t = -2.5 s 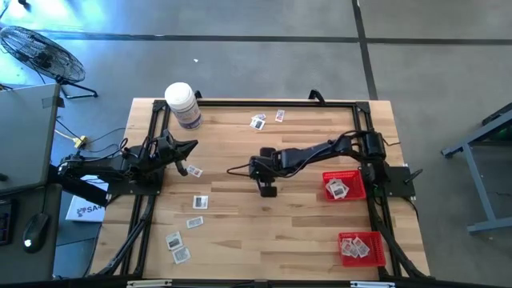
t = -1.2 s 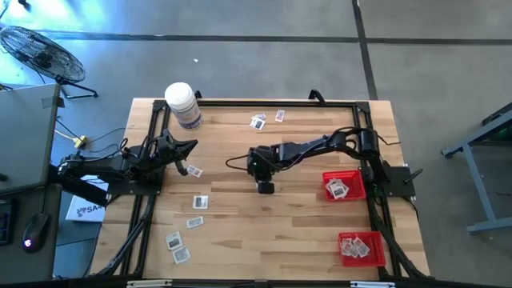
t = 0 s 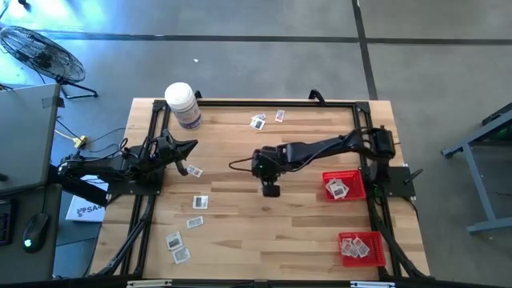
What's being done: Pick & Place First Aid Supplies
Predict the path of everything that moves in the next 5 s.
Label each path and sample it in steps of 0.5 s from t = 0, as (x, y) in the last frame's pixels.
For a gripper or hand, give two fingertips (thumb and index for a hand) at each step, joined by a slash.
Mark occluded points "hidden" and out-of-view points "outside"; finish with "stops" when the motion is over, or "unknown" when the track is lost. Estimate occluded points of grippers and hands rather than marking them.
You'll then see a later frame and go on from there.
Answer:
white sachet with red print: (265, 187) hidden hidden hidden (355, 254) stops
robot's left gripper: (198, 142)/(198, 142) (196, 140)/(196, 140) (197, 140)/(197, 140) (197, 140)/(197, 140) (196, 139)/(196, 139) (195, 138)/(195, 138) (195, 138)/(195, 138) (194, 136)/(194, 136) (194, 136)/(194, 136) (203, 159)/(203, 159) (210, 175)/(210, 175)
robot's right gripper: (260, 178)/(260, 178) (292, 215)/(292, 215) (353, 235)/(353, 235) (359, 242)/(359, 241) (338, 234)/(341, 229) (282, 158)/(284, 156) (279, 116)/(279, 116) (280, 118)/(280, 118) (273, 145)/(273, 145) (258, 186)/(258, 185) (253, 197)/(253, 197)

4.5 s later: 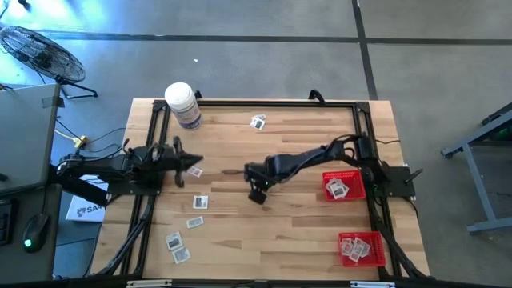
robot's left gripper: (203, 159)/(203, 159) (210, 175)/(210, 175) (216, 181)/(216, 181) (231, 183)/(231, 183) (245, 195)/(245, 195) (245, 201)/(245, 201) (237, 197)/(237, 197) (231, 174)/(231, 174) stops
robot's right gripper: (258, 186)/(258, 185) (253, 197)/(253, 197) (252, 196)/(253, 195) (256, 205)/(256, 201) (261, 210)/(261, 202) (258, 212)/(257, 202) (244, 208)/(245, 198) (241, 194)/(244, 187) (242, 193)/(245, 188) (246, 193)/(247, 191) (245, 194)/(245, 194)

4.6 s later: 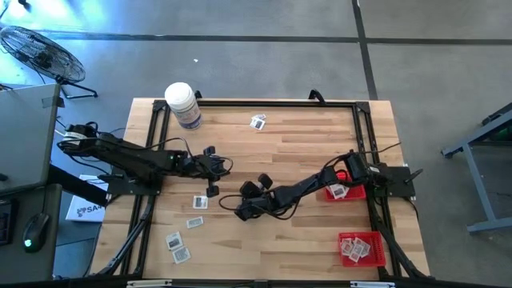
robot's left gripper: (230, 173)/(230, 173) (230, 173)/(230, 173) (231, 172)/(231, 172) (234, 171)/(234, 171) (234, 169)/(234, 169) (235, 169)/(235, 169) (235, 168)/(235, 168) (234, 163)/(234, 163) stops
robot's right gripper: (246, 193)/(247, 192) (246, 194)/(246, 194) (280, 210)/(280, 210) (348, 233)/(348, 233) (350, 243)/(350, 243) (350, 246)/(350, 245) (349, 246)/(351, 243) (305, 182)/(306, 181) (264, 139)/(264, 139) (255, 126)/(256, 126) (259, 126)/(259, 126)

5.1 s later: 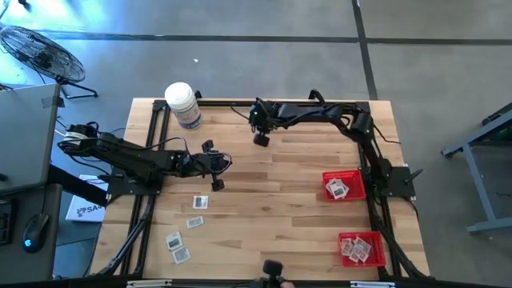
white packet with dark label: hidden (258, 124) (260, 122) (274, 138) hidden hidden hidden hidden hidden hidden hidden
operator's hand: (278, 286)/(283, 283) (289, 280)/(299, 269) (292, 276)/(302, 262) outside outside outside outside outside outside outside outside
robot's right gripper: (259, 126)/(259, 126) (262, 120)/(262, 120) (264, 124)/(264, 124) (282, 141)/(282, 141) (283, 161)/(283, 161) (283, 167)/(283, 167) (268, 161)/(271, 155) (268, 159)/(271, 152) (269, 160)/(269, 155) (270, 158)/(268, 152) (273, 157)/(272, 152)

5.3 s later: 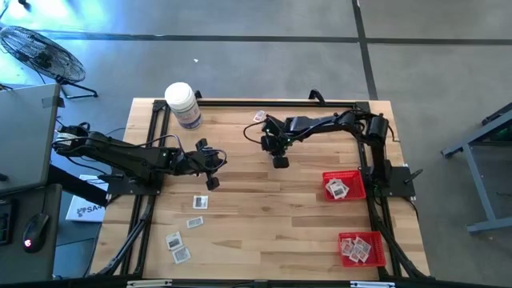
robot's left gripper: (226, 162)/(226, 162) (227, 162)/(227, 162) (227, 162)/(227, 162) (230, 161)/(230, 161) (230, 161)/(230, 161) (230, 162)/(230, 162) (228, 163)/(228, 163) (227, 163)/(227, 163) (227, 163)/(227, 163) (227, 162)/(227, 162) (222, 171)/(222, 171)
robot's right gripper: (275, 155)/(275, 154) (270, 148)/(270, 148) (301, 172)/(301, 172) (332, 186)/(332, 186) (324, 180)/(325, 176) (275, 143)/(277, 138) (254, 122)/(256, 118) (260, 122)/(261, 118) (260, 116)/(261, 112) (276, 129)/(277, 124) (281, 155)/(280, 151)

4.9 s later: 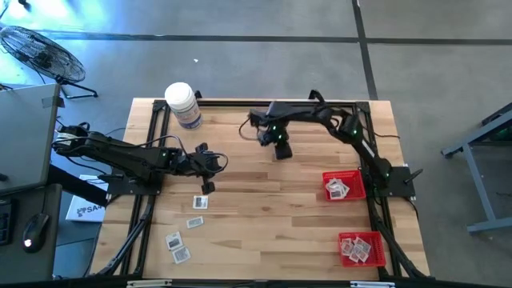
robot's right gripper: (282, 152)/(281, 148) (276, 156)/(275, 151) (272, 151)/(270, 147) (274, 155)/(272, 152) (281, 151)/(278, 149) (278, 150)/(276, 149) (277, 151)/(276, 150) (276, 153)/(274, 152) (278, 152)/(277, 151) (272, 155)/(273, 154) (272, 154)/(274, 152)

